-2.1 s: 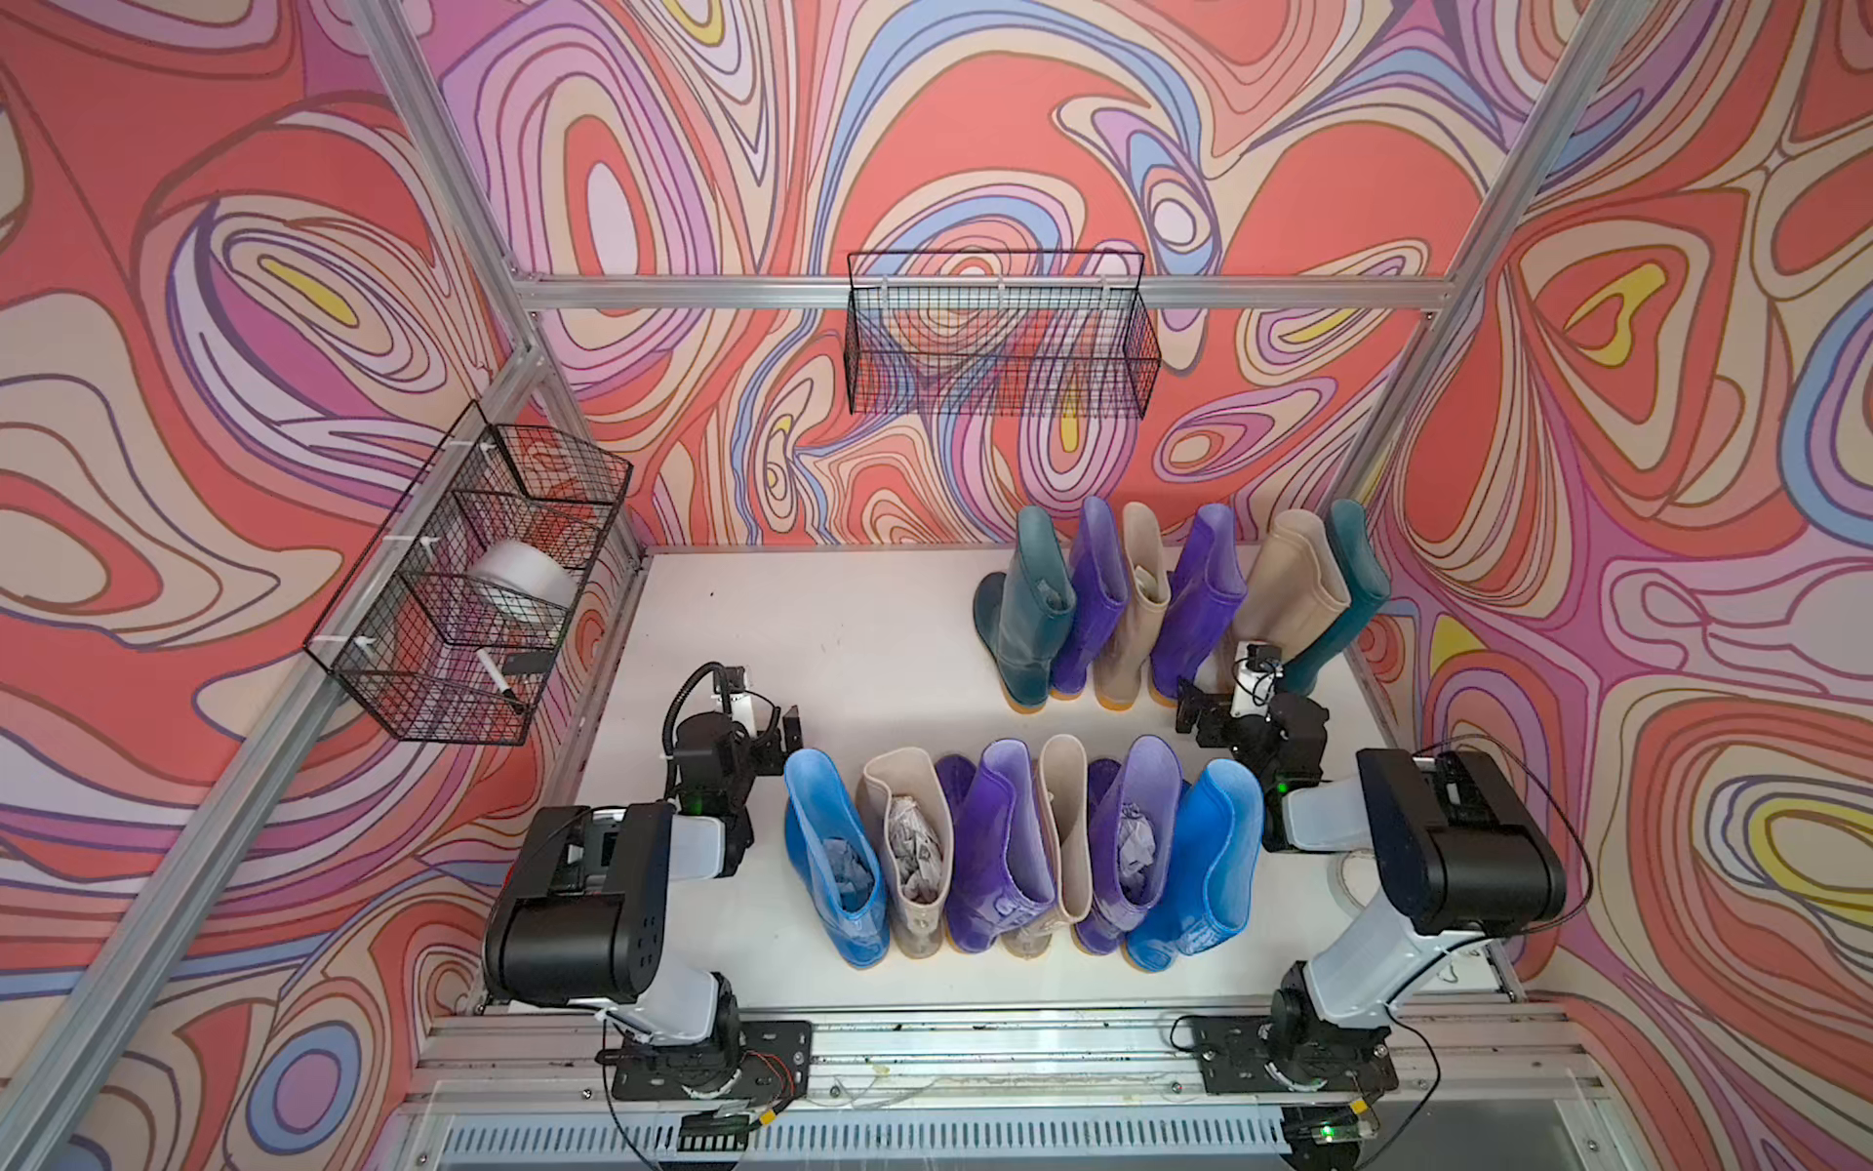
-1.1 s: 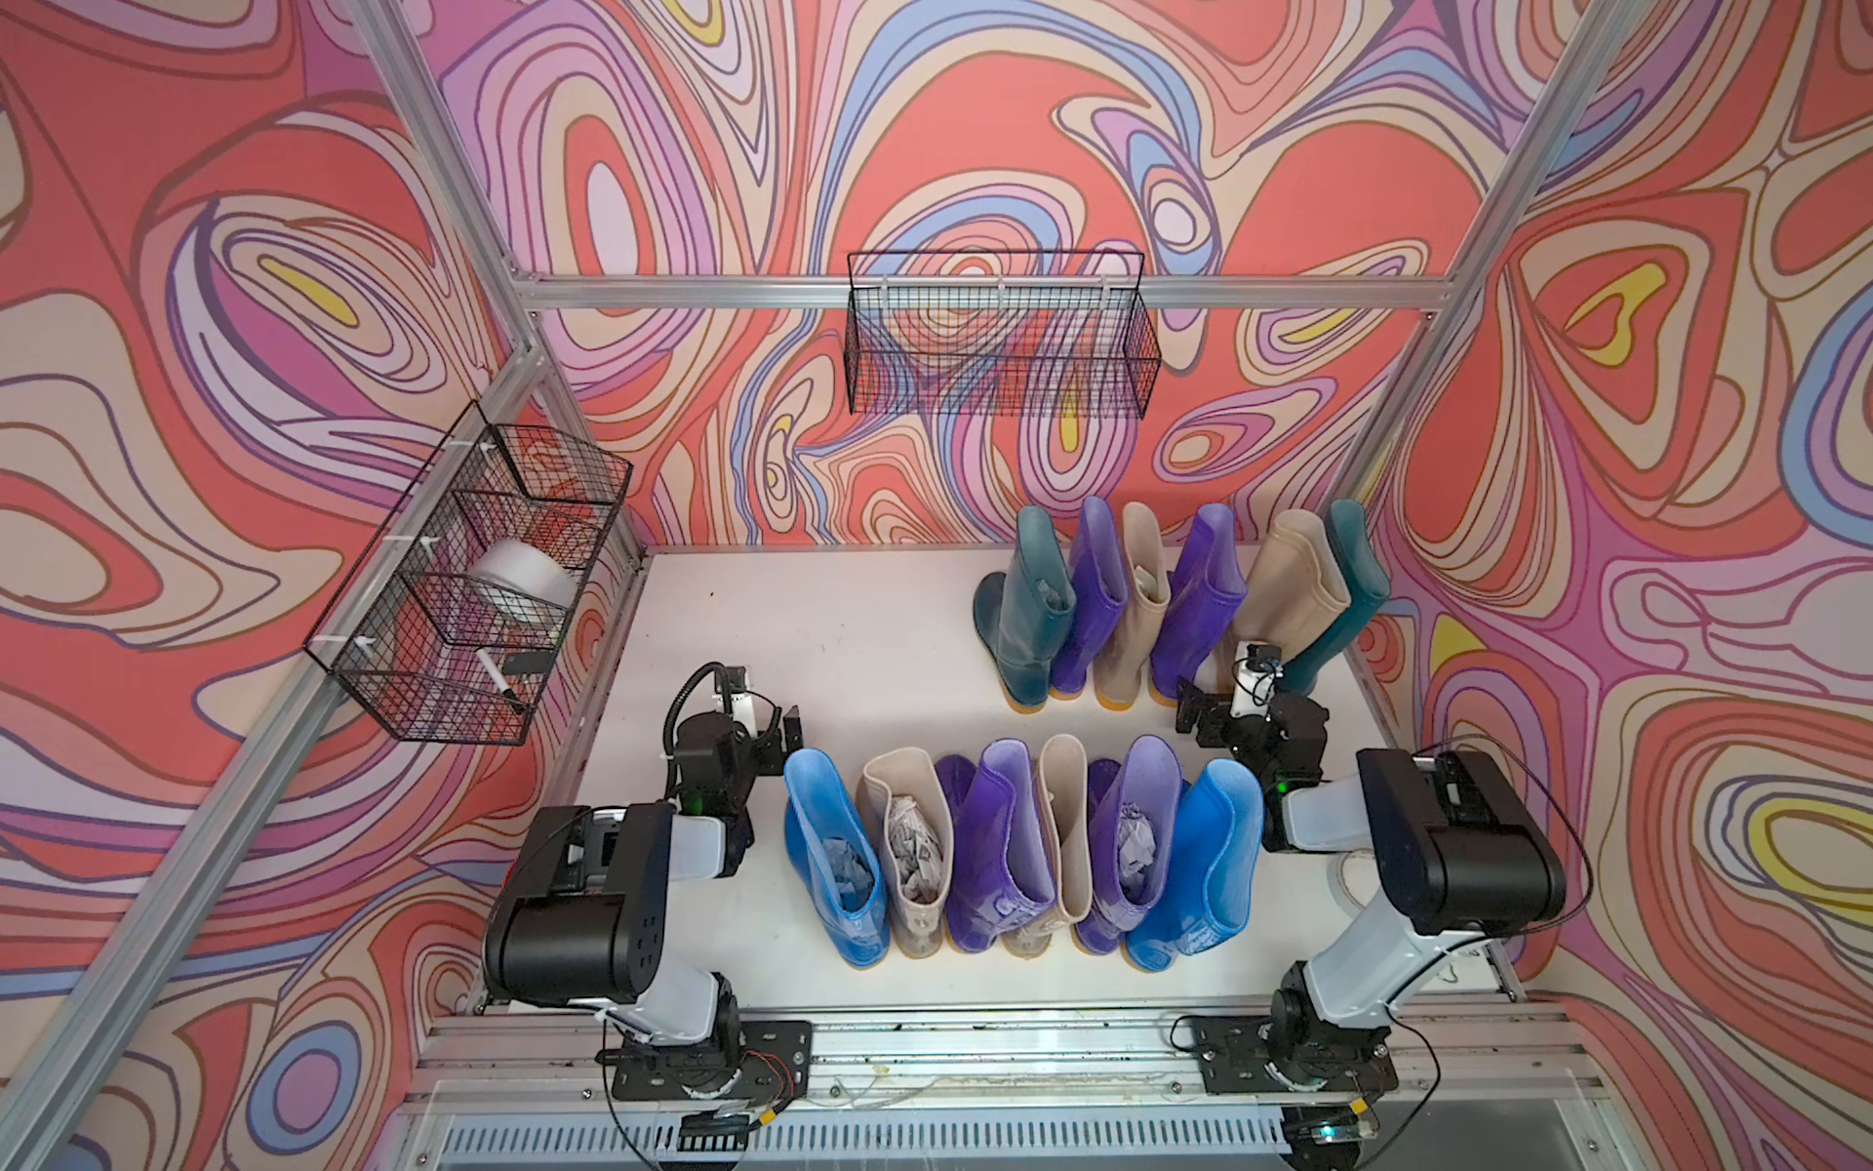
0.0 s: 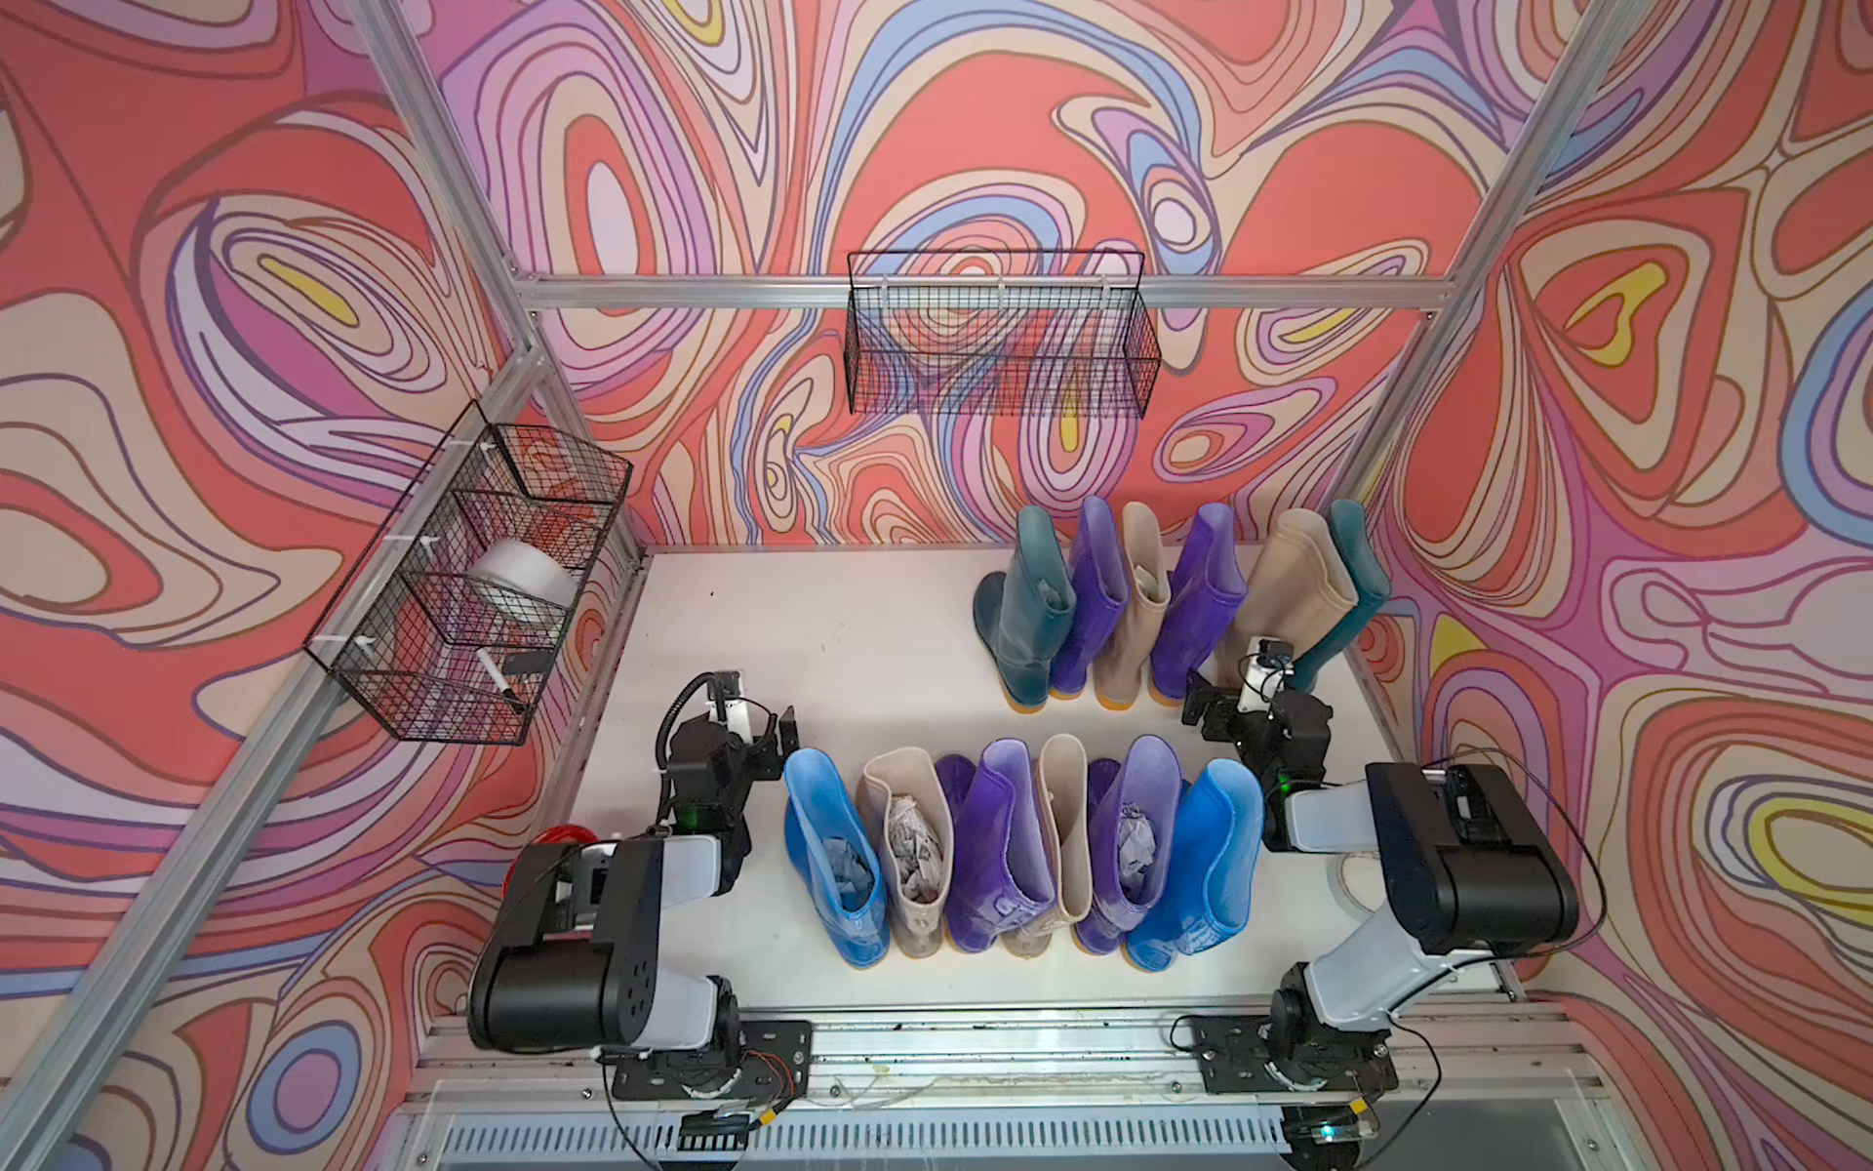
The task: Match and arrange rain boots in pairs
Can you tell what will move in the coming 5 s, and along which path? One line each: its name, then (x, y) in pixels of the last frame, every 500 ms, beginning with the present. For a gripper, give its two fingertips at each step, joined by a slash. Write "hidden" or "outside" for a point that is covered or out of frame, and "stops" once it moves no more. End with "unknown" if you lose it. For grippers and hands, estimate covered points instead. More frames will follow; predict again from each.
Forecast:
teal rain boot: (1024, 612) (1024, 612) (1024, 612) (1024, 612) (1024, 612) (1024, 612) (1024, 612) (1023, 612) (1014, 610) (978, 595) (910, 571)
robot's left gripper: (721, 711)/(791, 711) (673, 643)/(752, 629) (692, 541)/(783, 533) (874, 456)/(972, 464) (986, 553)/(1060, 554) (1020, 580)/(1084, 579) (1036, 577)/(1081, 576) (1046, 576)/(1069, 576) (1035, 559)/(1037, 559) (981, 520)/(983, 520) (900, 488)/(903, 489)
robot's right gripper: (1190, 673)/(1255, 678) (1216, 638)/(1286, 647) (1245, 581)/(1321, 592) (1228, 547)/(1295, 561) (1224, 597)/(1289, 615) (1224, 617)/(1290, 635) (1219, 626)/(1283, 645) (1222, 629)/(1287, 647) (1219, 636)/(1284, 654) stops

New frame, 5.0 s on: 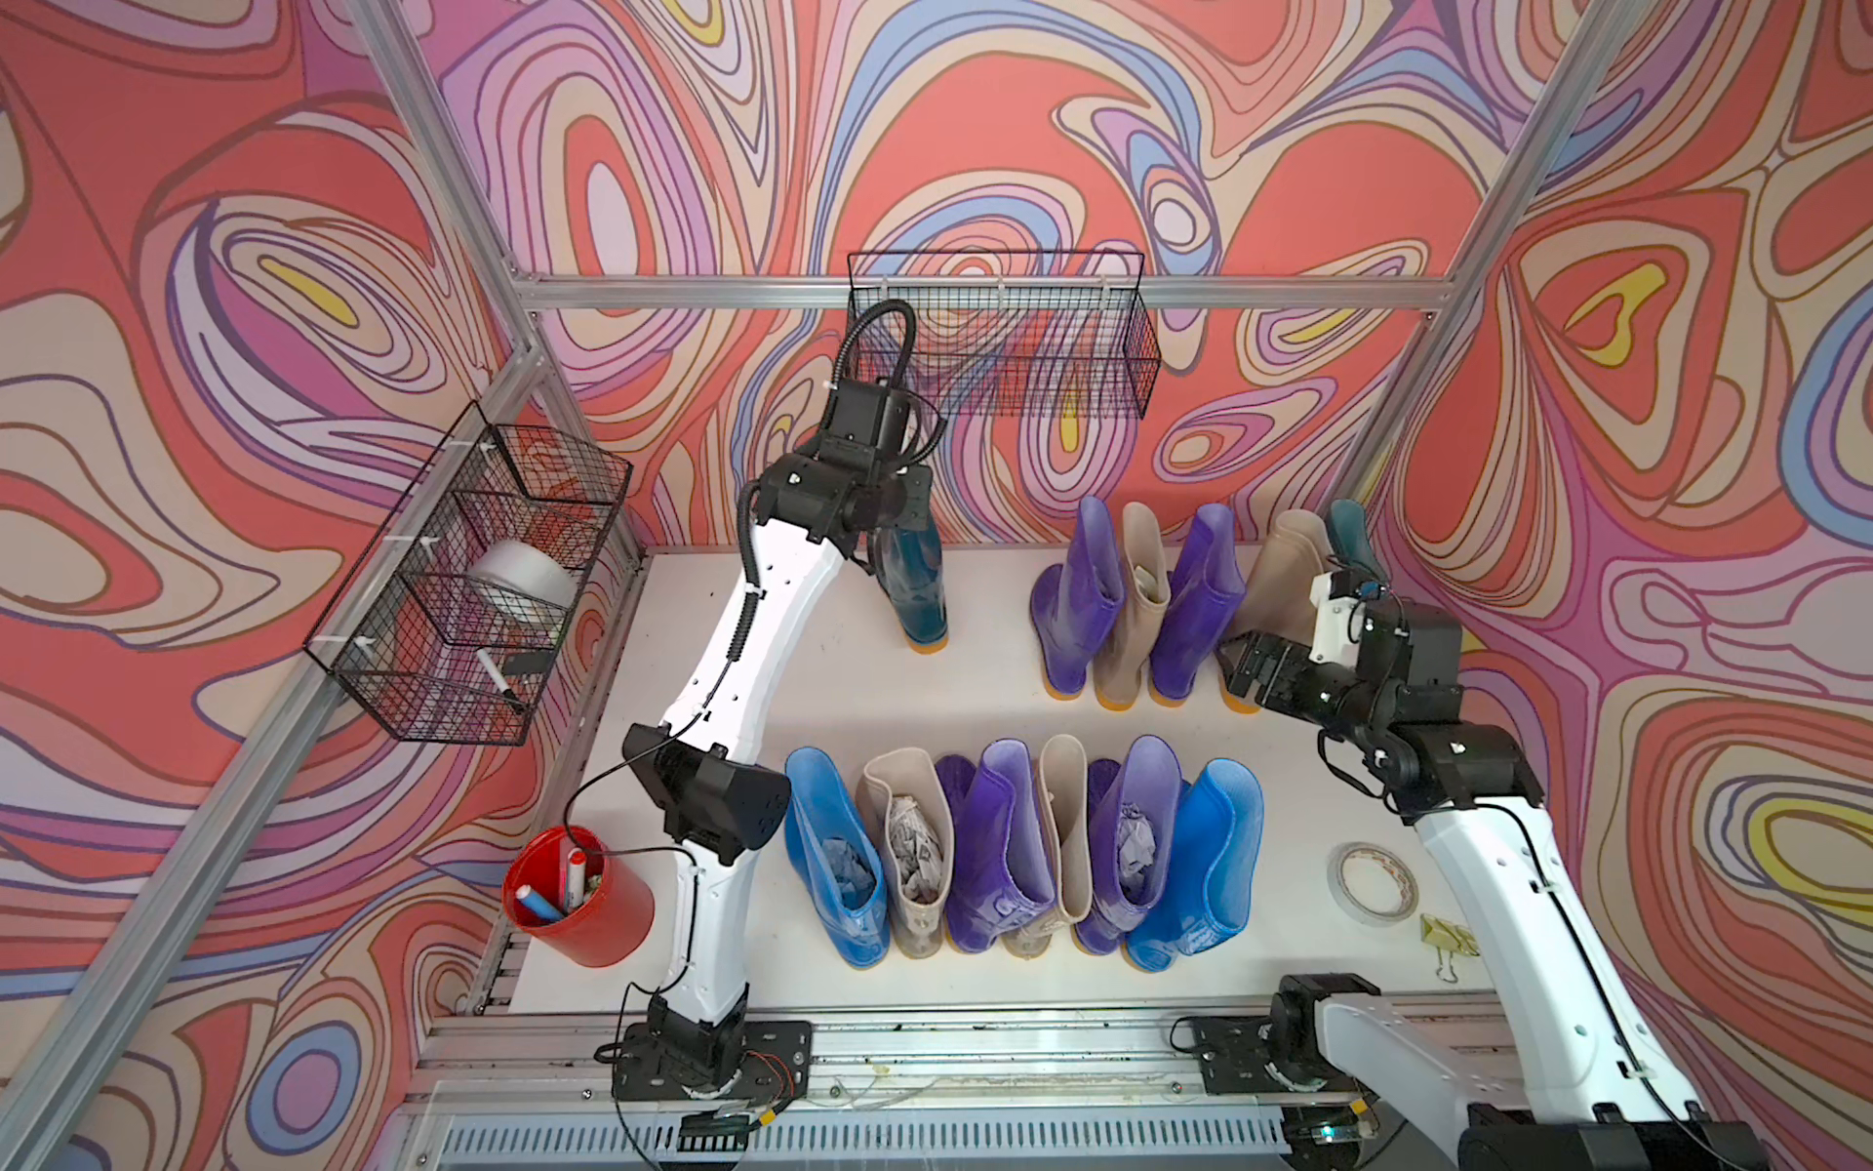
teal rain boot: (910, 571) (835, 565) (784, 575) (767, 584) (750, 592) (739, 597) stops
robot's left gripper: (900, 488)/(903, 489) (817, 488)/(820, 488) (748, 500)/(751, 500) (722, 534)/(724, 535) (716, 537)/(729, 539) (695, 518)/(741, 524) (679, 472)/(737, 472) (770, 570)/(828, 570) (798, 620)/(851, 620) stops
robot's right gripper: (1218, 646)/(1282, 667) (1216, 647)/(1280, 667) (1216, 648)/(1280, 667) (1214, 649)/(1279, 668) (1213, 649)/(1278, 668) (1211, 648)/(1276, 667) (1235, 591)/(1307, 607) (1270, 569)/(1348, 582) (1343, 554)/(1423, 574) (1345, 551)/(1413, 571) (1347, 570)/(1413, 589)

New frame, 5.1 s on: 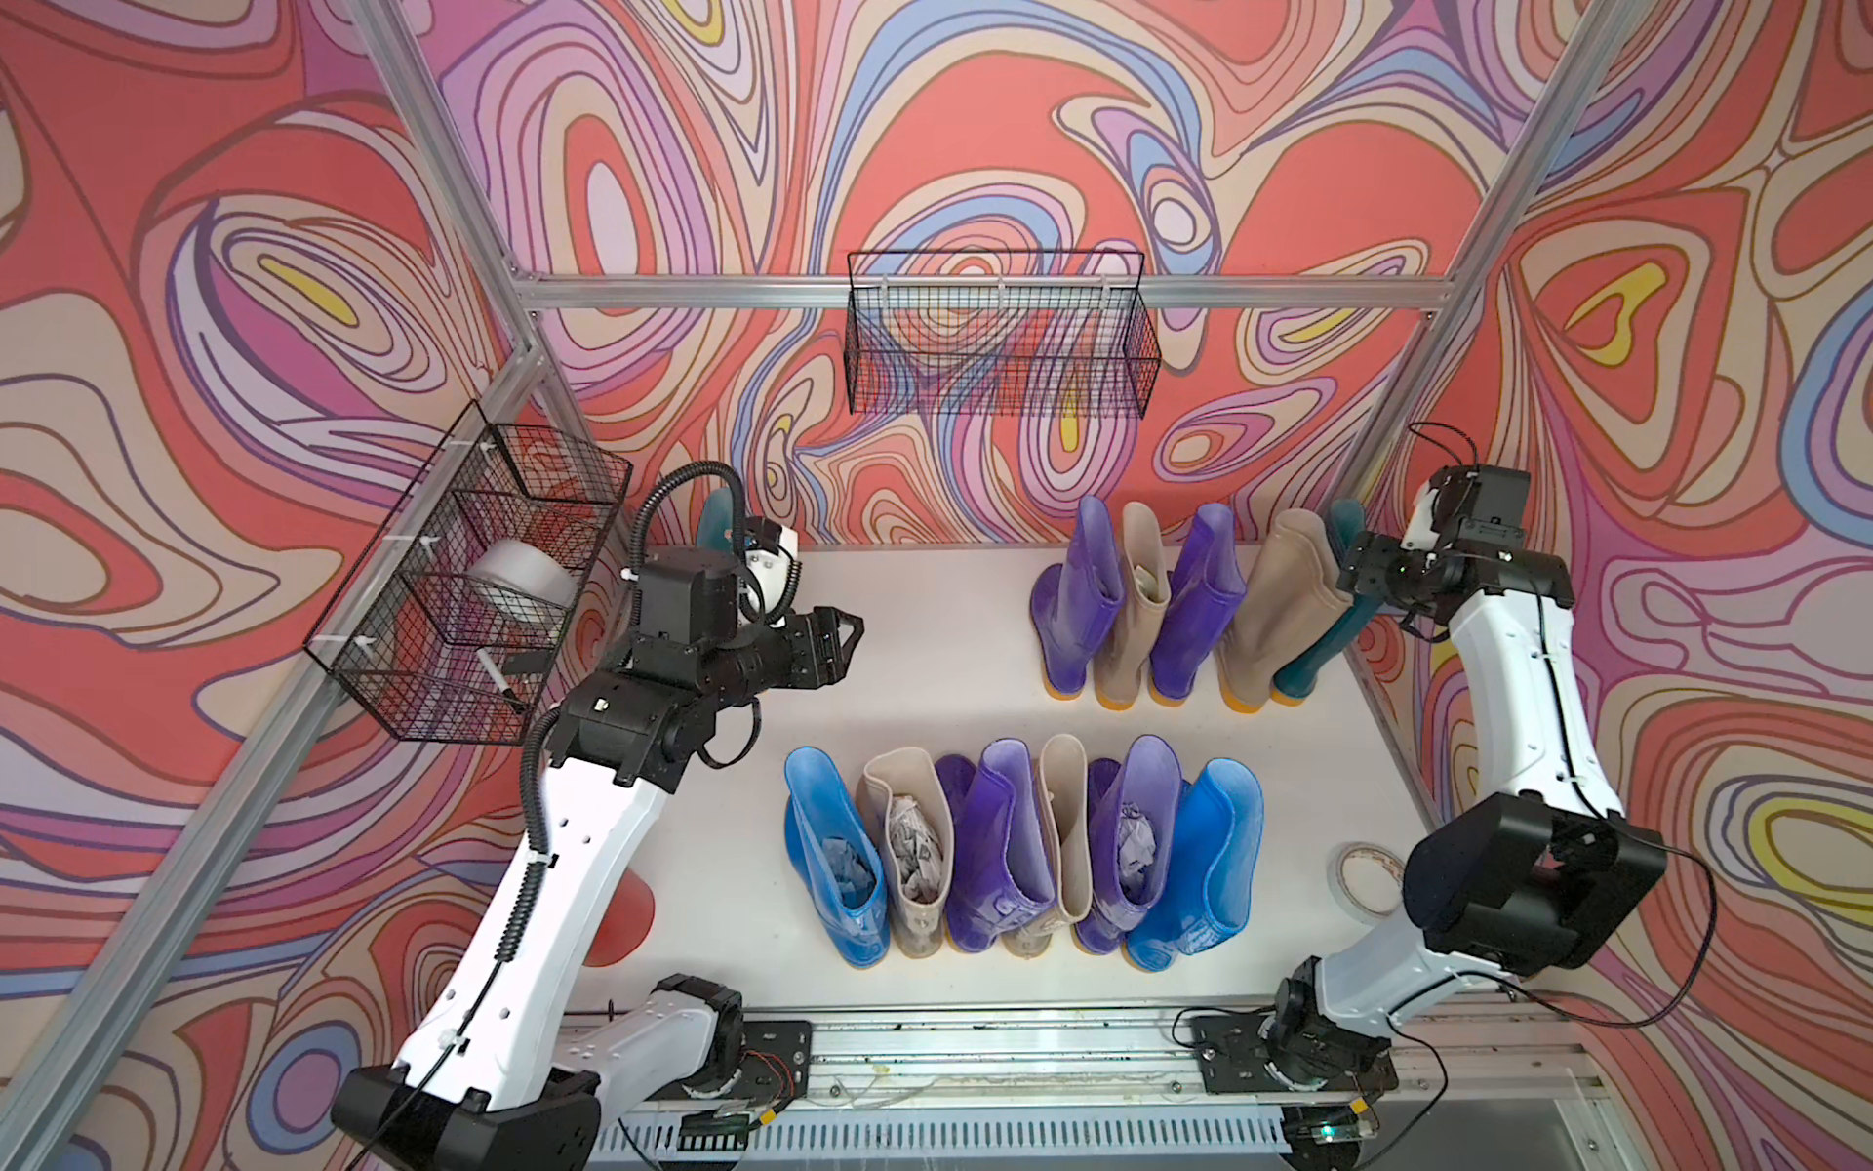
teal rain boot: (1332, 606) (1332, 606) (1332, 606) (1332, 606) (1332, 606) (1332, 606) (1333, 606) (1339, 609) (1388, 595) (1360, 573) (1280, 546)
robot's right gripper: (1348, 568)/(1414, 587) (1349, 565)/(1414, 584) (1347, 573)/(1410, 592) (1344, 573)/(1414, 595) (1350, 559)/(1426, 581) (1342, 560)/(1413, 582) (1340, 560)/(1387, 577) (1366, 578)/(1370, 580) (1424, 574)/(1428, 576) (1530, 493)/(1534, 495) (1485, 411)/(1488, 413)

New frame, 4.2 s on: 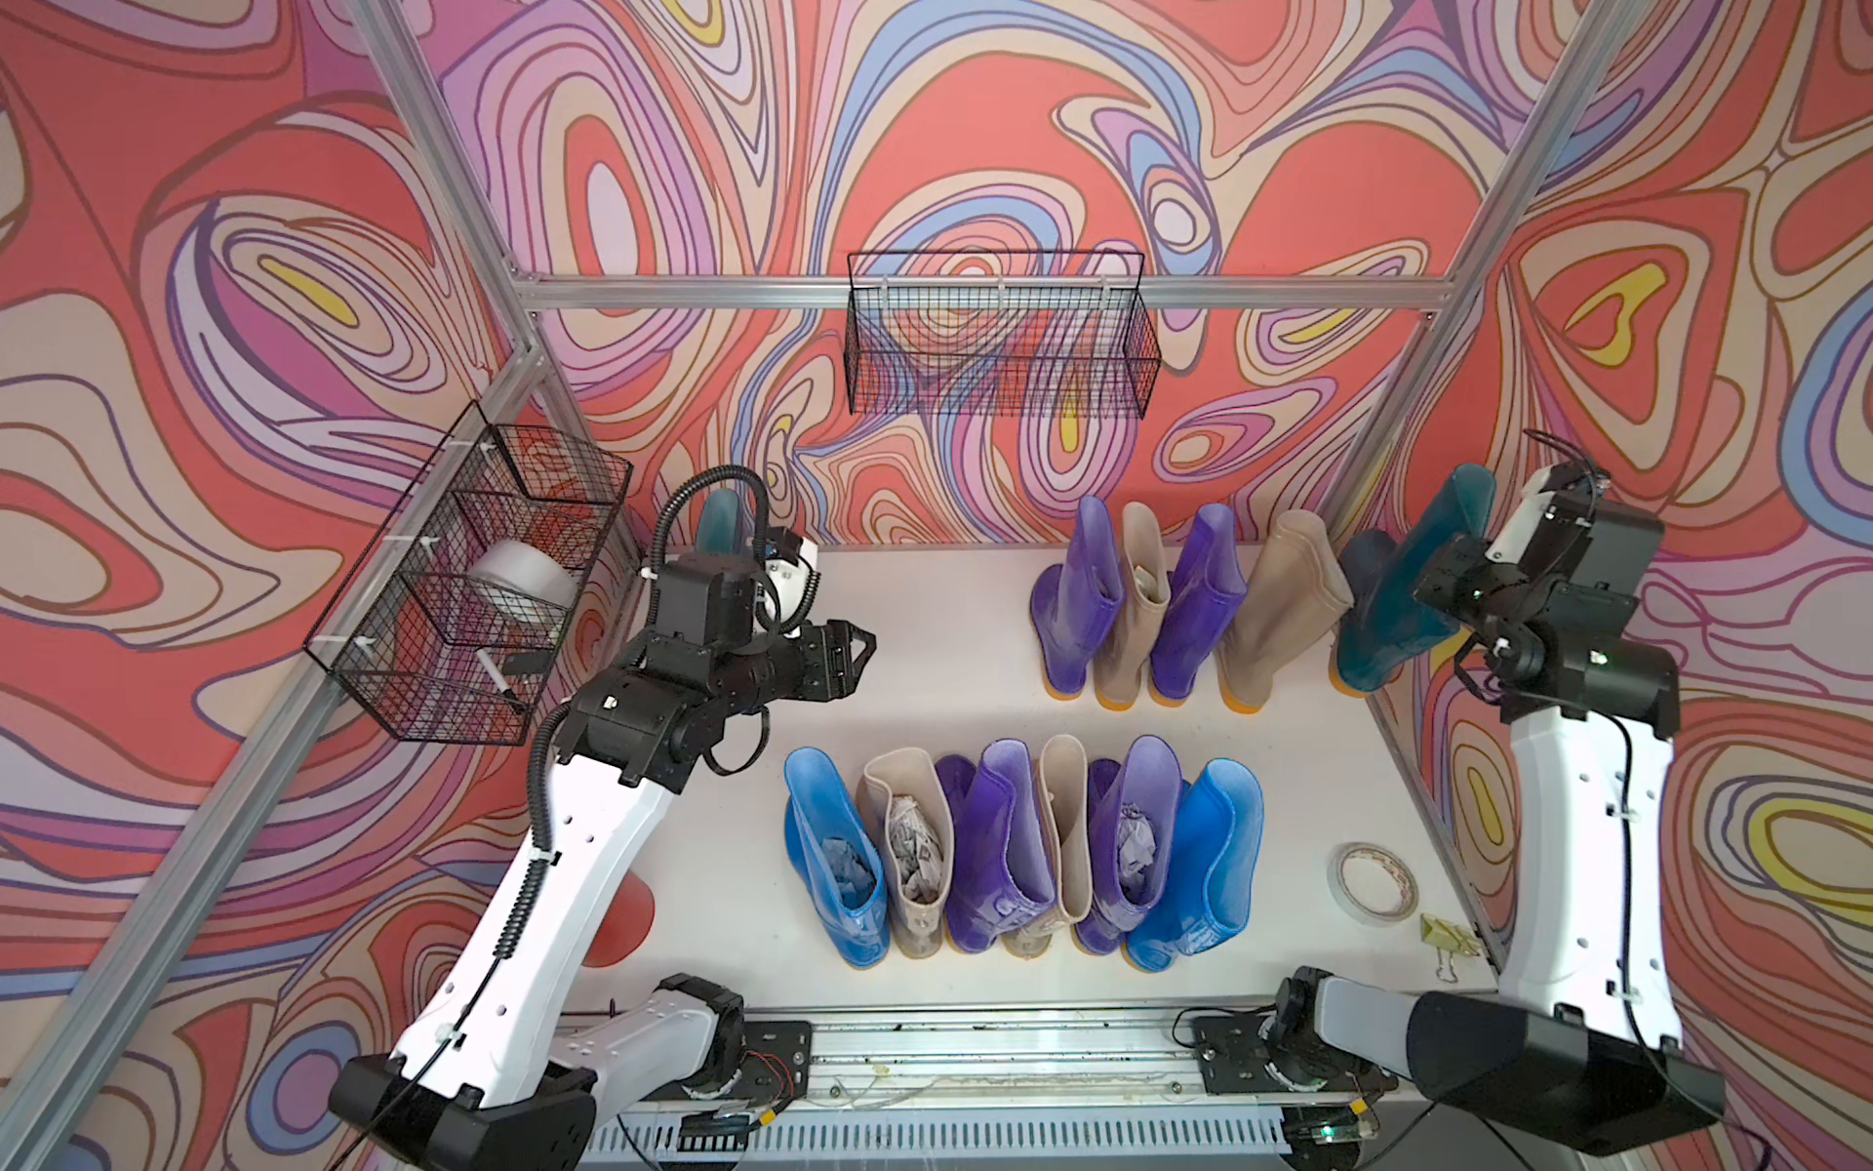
teal rain boot: (1408, 588) (1328, 562) (1248, 536) (1168, 509) (1076, 524) (984, 539) (893, 553) (901, 560) (907, 568) (901, 603) (893, 609)
robot's left gripper: (826, 641)/(874, 643) (826, 642)/(873, 644) (820, 640)/(868, 640) (818, 636)/(866, 635) (800, 642)/(849, 641) (761, 659)/(816, 657) (735, 671)/(793, 668) (733, 672)/(792, 670) (763, 648)/(820, 646) (829, 578)/(883, 570) (861, 547)/(912, 534)
robot's right gripper: (1451, 554)/(1455, 556) (1553, 448)/(1559, 450) (1441, 397)/(1443, 398) (1231, 342)/(1233, 342) (1029, 396)/(1031, 396) (939, 465)/(942, 465) (916, 479)/(919, 479) (915, 498)/(918, 498) (925, 512)/(928, 512) (911, 562)/(913, 562) (900, 567)/(903, 567)

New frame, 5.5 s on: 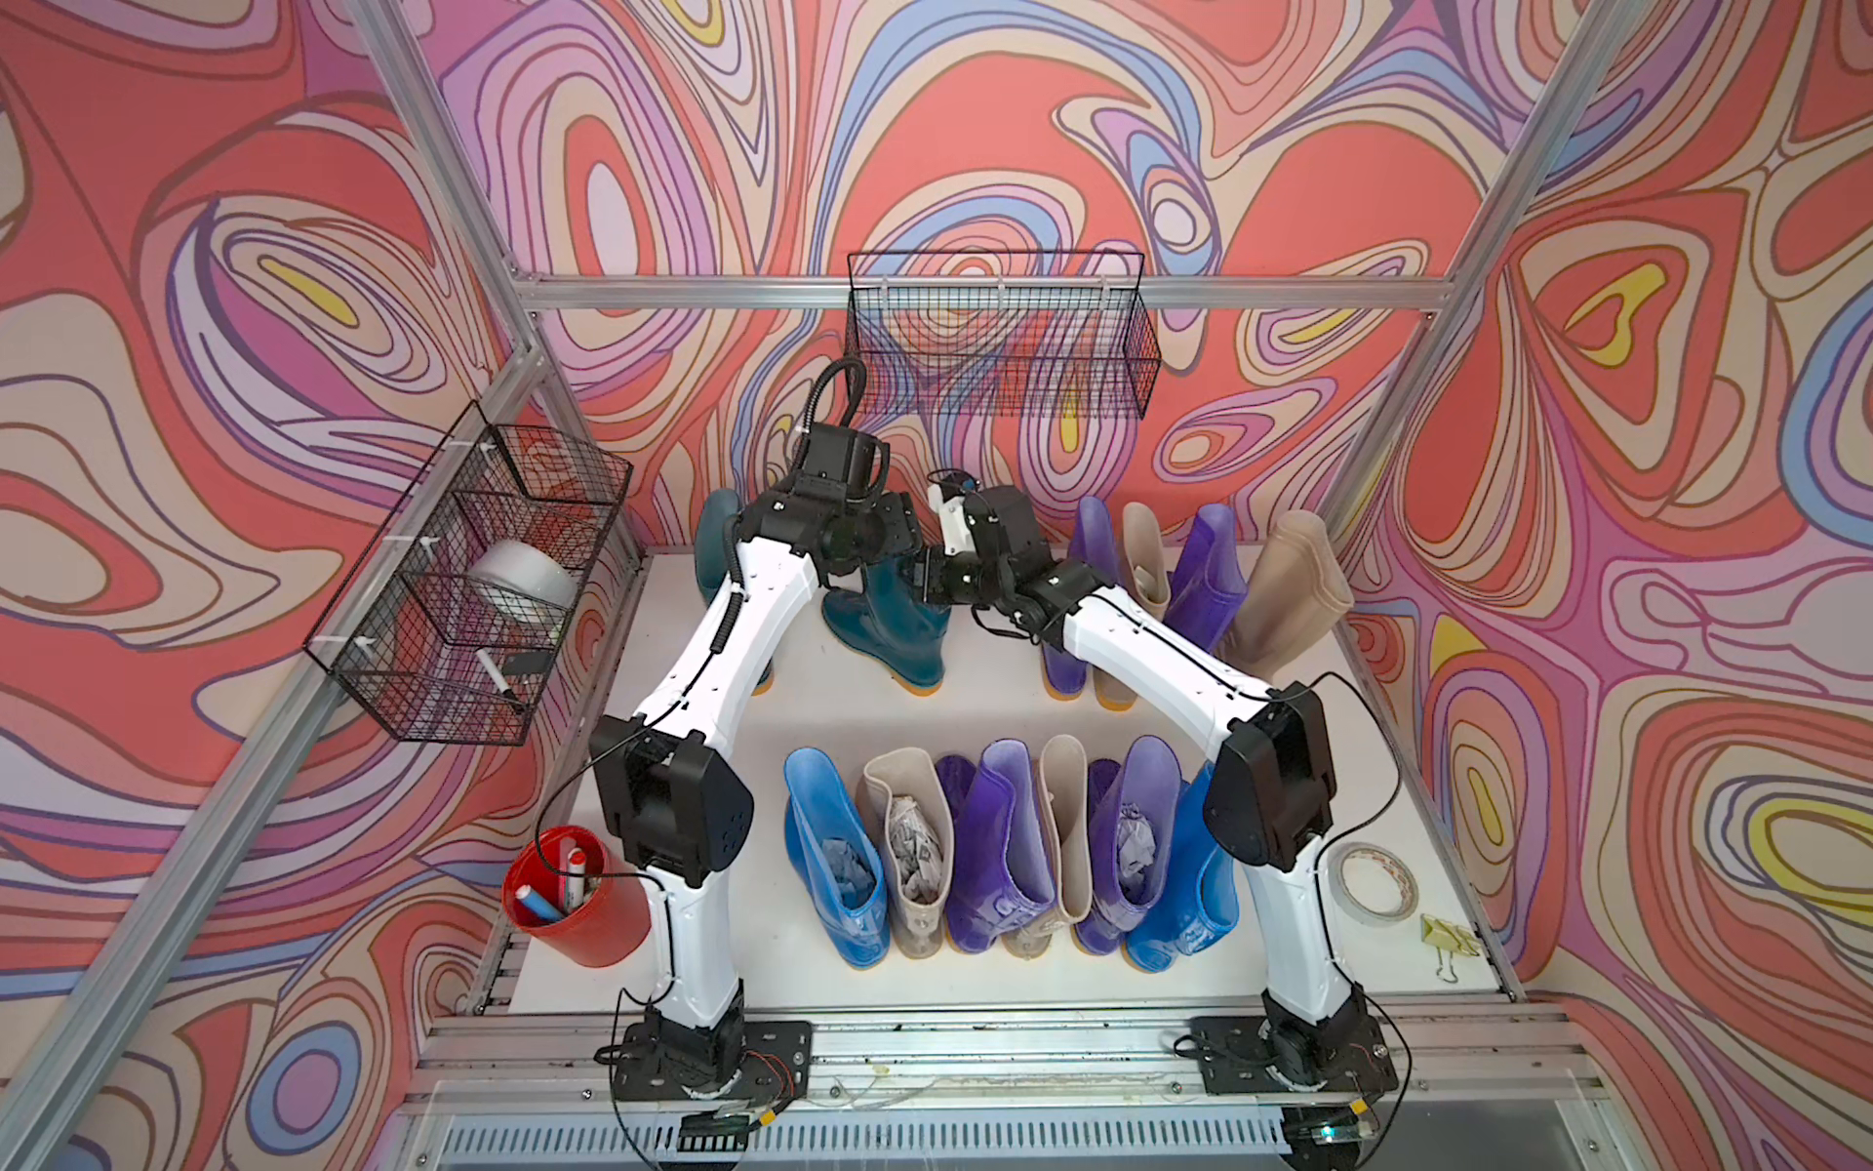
teal rain boot: (893, 609) (893, 609) (890, 604) (828, 591) (825, 594) (809, 592) stops
robot's left gripper: (872, 544)/(920, 526) (895, 537)/(905, 534) (887, 519)/(890, 518) (819, 511)/(822, 511) (796, 510)/(798, 510) (789, 509)/(792, 509) (787, 513)/(789, 512) (771, 511)/(803, 506) (760, 489)/(803, 482) (760, 468)/(809, 461) (937, 500)/(992, 501)
robot's right gripper: (898, 568)/(902, 568) (892, 561)/(899, 561) (919, 527)/(934, 526) (982, 536)/(999, 534) (992, 570)/(1009, 568) (994, 578)/(1012, 576) (998, 581)/(1016, 579) (1000, 582)/(1018, 581) (1008, 577)/(1027, 576) (1071, 558)/(1097, 558) (1189, 581)/(1223, 587)

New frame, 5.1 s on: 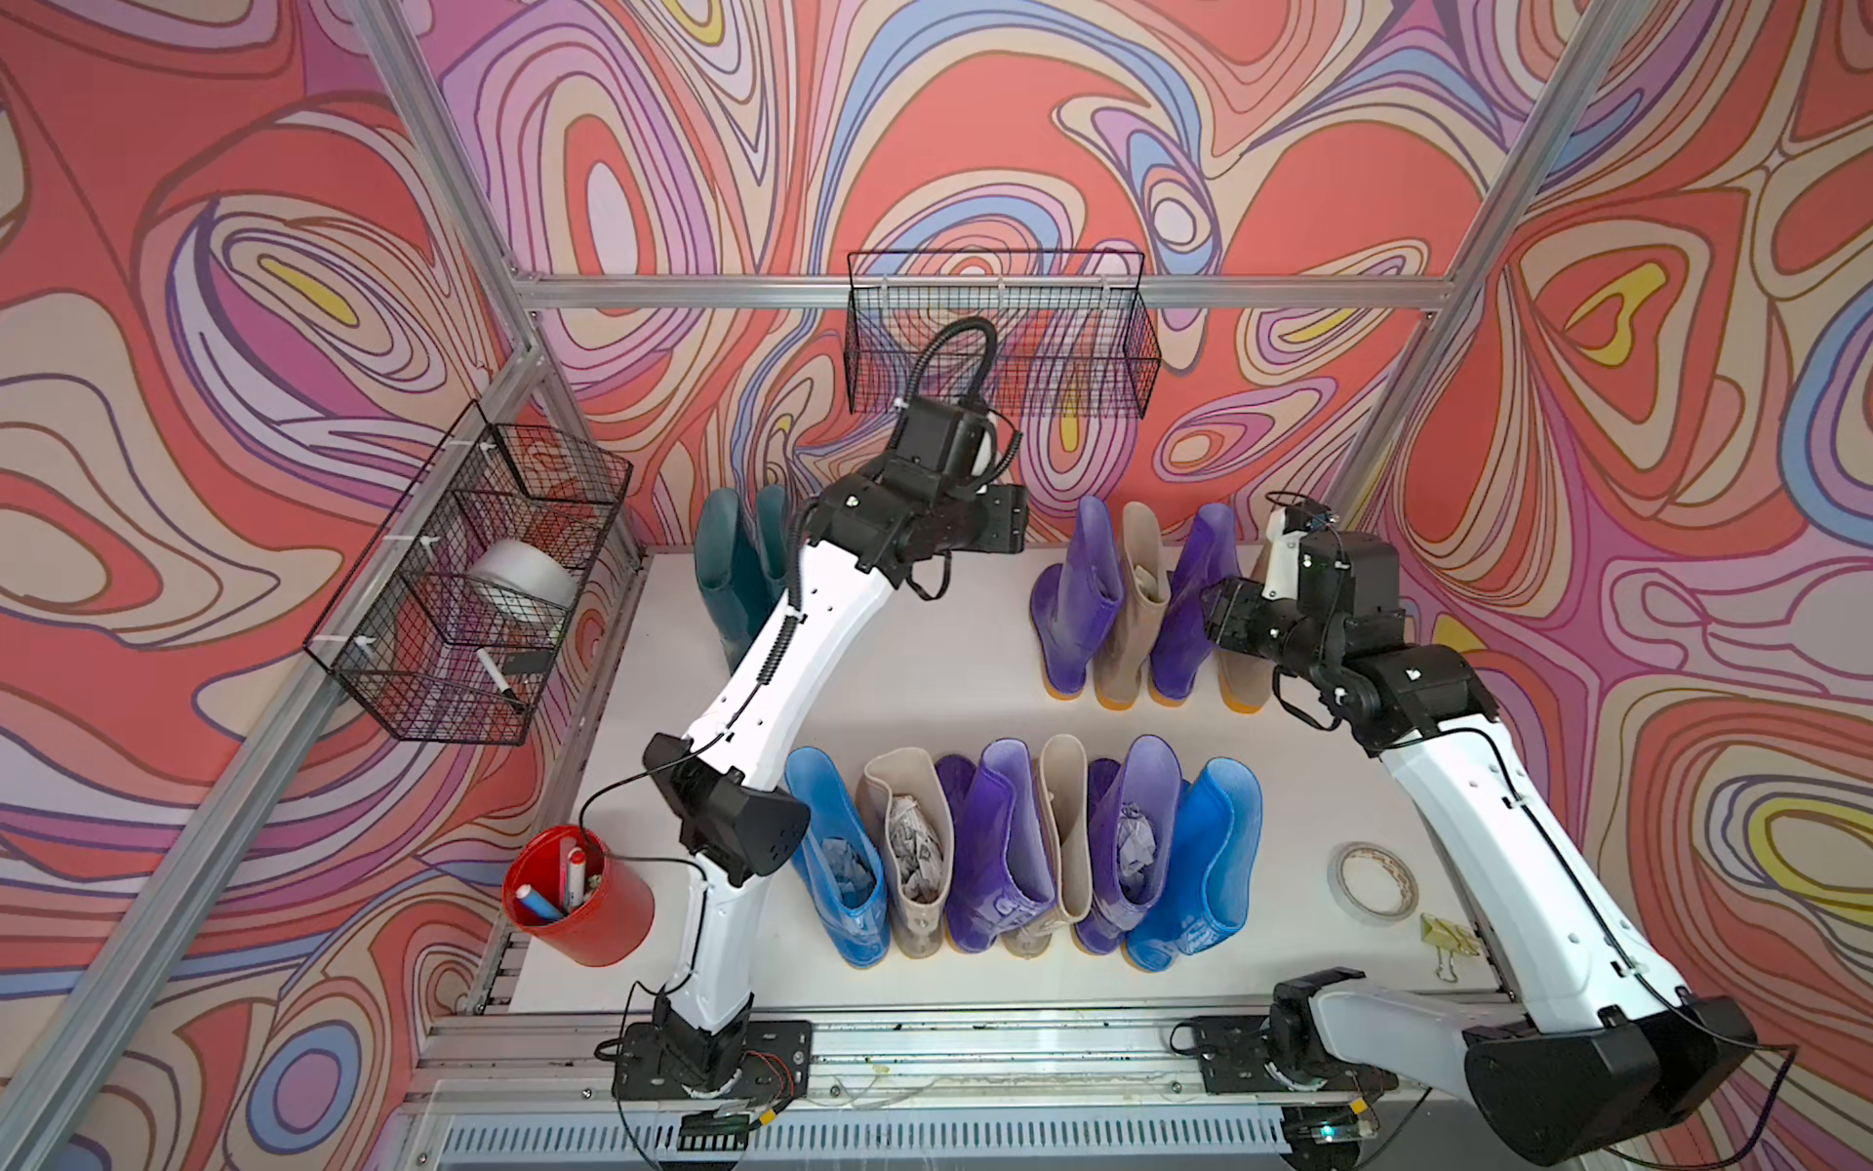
tall purple rain boot: (1077, 603) (1077, 603) (1077, 603) (1074, 603) (1071, 603) (1023, 582) (961, 586) (918, 590) (899, 594) (886, 601) (874, 608)
robot's left gripper: (973, 512)/(1027, 514) (1057, 549)/(1111, 553) (1082, 566)/(1132, 569) (1086, 570)/(1120, 572) (1082, 559)/(1083, 559) (1000, 517)/(1002, 517) (952, 520)/(954, 520) (905, 529)/(908, 529) (871, 538)/(873, 537) (858, 553)/(860, 553) (841, 562)/(843, 561)
robot's right gripper: (1201, 593)/(1237, 602) (1235, 614)/(1273, 625) stops

